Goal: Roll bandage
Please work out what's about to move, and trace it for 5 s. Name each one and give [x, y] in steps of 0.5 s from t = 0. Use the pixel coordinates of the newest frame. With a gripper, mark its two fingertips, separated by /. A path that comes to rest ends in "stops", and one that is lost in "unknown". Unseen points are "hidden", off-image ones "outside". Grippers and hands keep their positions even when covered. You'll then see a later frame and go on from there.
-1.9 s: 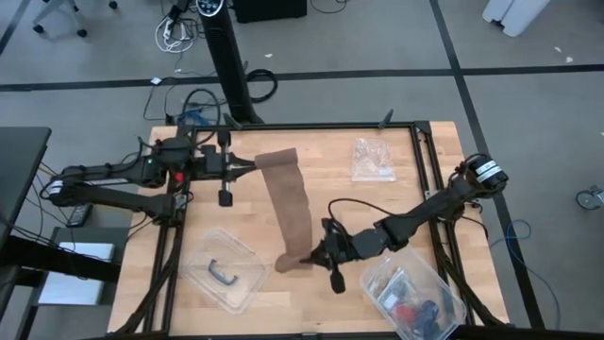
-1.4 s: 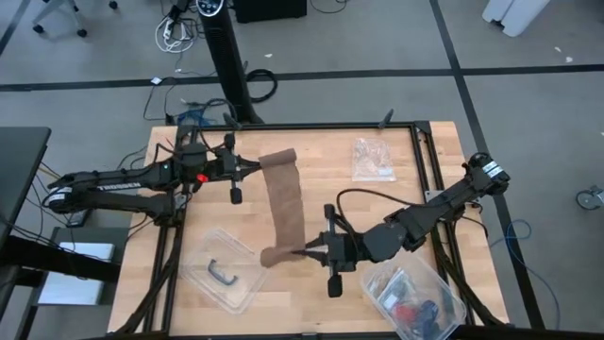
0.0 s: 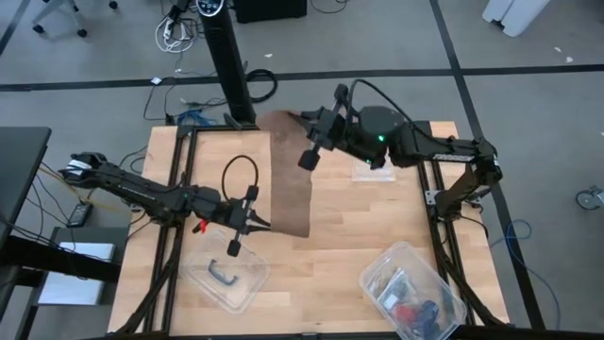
brown elastic bandage: [290, 173] [293, 189] [291, 197] [290, 195] [290, 197] [289, 203] [290, 209] [284, 250] [281, 270] [284, 259] [286, 248]
robot's left gripper: [275, 231]/[275, 231] [269, 250]/[269, 250] [265, 257]/[265, 257] [263, 260]/[263, 260] [263, 260]/[263, 260] [263, 260]/[263, 260] [263, 261]/[263, 261] [263, 261]/[263, 261] [264, 257]/[264, 257] [267, 249]/[267, 249] [268, 246]/[268, 246]
robot's right gripper: [290, 111]/[290, 111] [298, 119]/[298, 119] [298, 127]/[300, 123] [293, 130]/[301, 114] [294, 133]/[305, 117] [297, 148]/[305, 134] [303, 159]/[310, 145] [299, 182]/[299, 161] [309, 214]/[308, 197] [319, 223]/[320, 212] [319, 227]/[320, 219]

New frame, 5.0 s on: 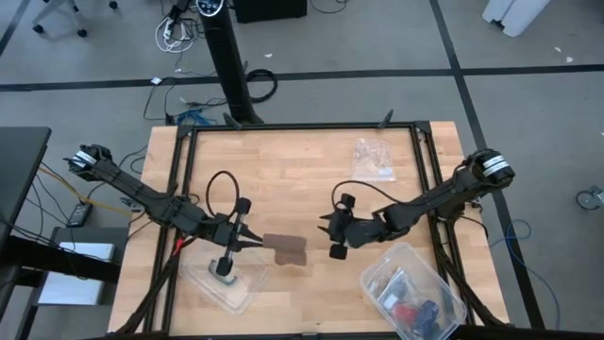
brown elastic bandage: [286, 248] [289, 242] [290, 240] [289, 240] [287, 240] [286, 238] [287, 235] [289, 233] [291, 233] stops
robot's left gripper: [268, 246]/[268, 246] [272, 236]/[272, 237] [270, 240]/[270, 240] [270, 239]/[270, 239] [269, 238]/[269, 238] [264, 233]/[264, 233] [266, 227]/[266, 228] stops
robot's right gripper: [319, 227]/[320, 219] [317, 235]/[318, 230] [306, 240]/[307, 226] [303, 228]/[304, 227] [307, 231]/[307, 231] [305, 226]/[305, 226] [302, 219]/[303, 214] [315, 248]/[315, 234] [319, 251]/[319, 238] [320, 252]/[320, 236] [312, 249]/[312, 238]

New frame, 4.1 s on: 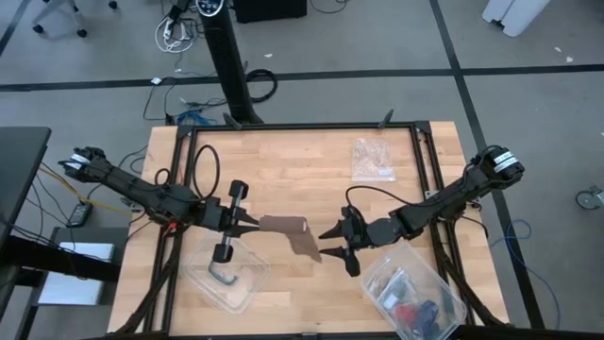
brown elastic bandage: [292, 233] [294, 232] [296, 231] [297, 228] [296, 218] [295, 210] [295, 206] [295, 203] [295, 207] stops
robot's left gripper: [267, 228]/[267, 228] [266, 228]/[266, 228] [267, 223]/[267, 223] [274, 199]/[274, 199] [276, 190]/[276, 190] [280, 212]/[280, 212] [284, 239]/[284, 239] [280, 255]/[280, 255] stops
robot's right gripper: [320, 252]/[319, 239] [319, 249]/[319, 233] [312, 249]/[312, 241] [314, 275]/[314, 274] [308, 267]/[308, 266] [300, 206]/[300, 206] [294, 146]/[294, 146] [290, 150]/[290, 149] [289, 161]/[294, 150] [287, 170]/[295, 151] [289, 177]/[296, 163]

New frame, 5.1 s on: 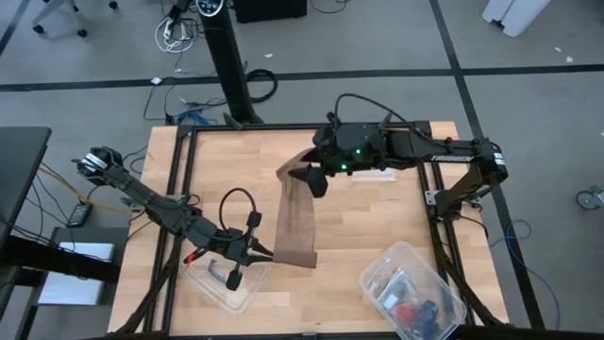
brown elastic bandage: [295, 211] [295, 236] [294, 261] [294, 271] [293, 257] [290, 249] [291, 247] [293, 240] [298, 230] [298, 223] [297, 223]
robot's left gripper: [278, 261]/[278, 261] [277, 265]/[277, 265] [276, 266]/[276, 266] [276, 267]/[276, 267] [278, 258]/[278, 258] [271, 251]/[271, 251] [271, 248]/[271, 248] [264, 243]/[264, 244] [272, 210]/[272, 210] [283, 213]/[283, 213] [284, 235]/[284, 235]
robot's right gripper: [290, 172]/[297, 158] [297, 173]/[305, 161] [305, 204]/[307, 186] [315, 207]/[316, 184] [330, 233]/[333, 217] [313, 252]/[315, 233] [308, 240]/[308, 238] [313, 238]/[313, 238] [314, 250]/[314, 250] [304, 240]/[304, 240] [298, 211]/[298, 211]

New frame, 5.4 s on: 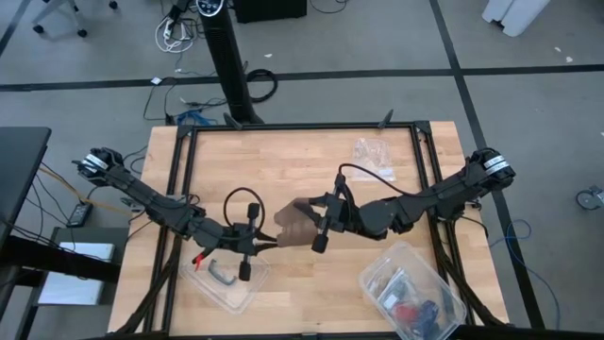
brown elastic bandage: [297, 224] [299, 224] [301, 224] [300, 227] [300, 234] [300, 246] [300, 257] [295, 241] [293, 227] [295, 222] [295, 235]
robot's left gripper: [283, 246]/[283, 246] [281, 254]/[281, 254] [283, 258]/[283, 258] [283, 262]/[283, 262] [281, 265]/[281, 265] [280, 273]/[280, 273] [285, 260]/[285, 260] [279, 237]/[279, 237] [277, 228]/[277, 228] [277, 218]/[277, 218] [284, 234]/[284, 234]
robot's right gripper: [295, 202]/[297, 197] [292, 206]/[299, 189] [289, 205]/[297, 186] [284, 200]/[290, 183] [295, 204]/[300, 187] [293, 199]/[297, 181] [310, 243]/[308, 222] [323, 264]/[323, 243] [313, 260]/[312, 240] [305, 250]/[305, 248] [298, 239]/[298, 239]

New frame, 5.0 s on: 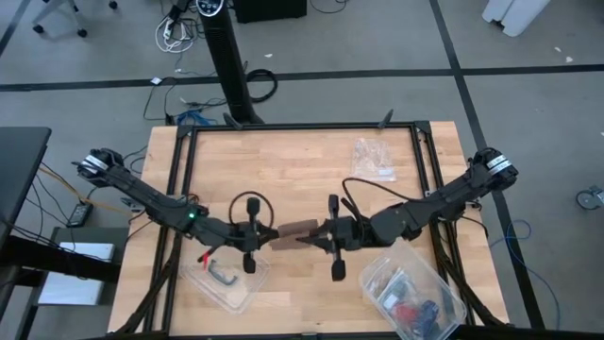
brown elastic bandage: [295, 235] [301, 239] [303, 237] [304, 233] [304, 235] [301, 272] [303, 253] [300, 222] [293, 183] stops
robot's left gripper: [284, 234]/[284, 234] [288, 257]/[288, 257] [287, 262]/[287, 262] [287, 263]/[287, 263] [286, 264]/[286, 264] [285, 268]/[284, 268] [290, 248]/[290, 248] [283, 219]/[283, 219] [277, 187]/[277, 187] stops
robot's right gripper: [298, 239]/[298, 239] [294, 217]/[294, 216] [297, 220]/[300, 206] [298, 208]/[304, 190] [301, 217]/[305, 200] [299, 196]/[304, 180] [321, 241]/[320, 218] [330, 245]/[331, 233] [307, 225]/[306, 220] [300, 211]/[299, 206] [294, 213]/[293, 210]

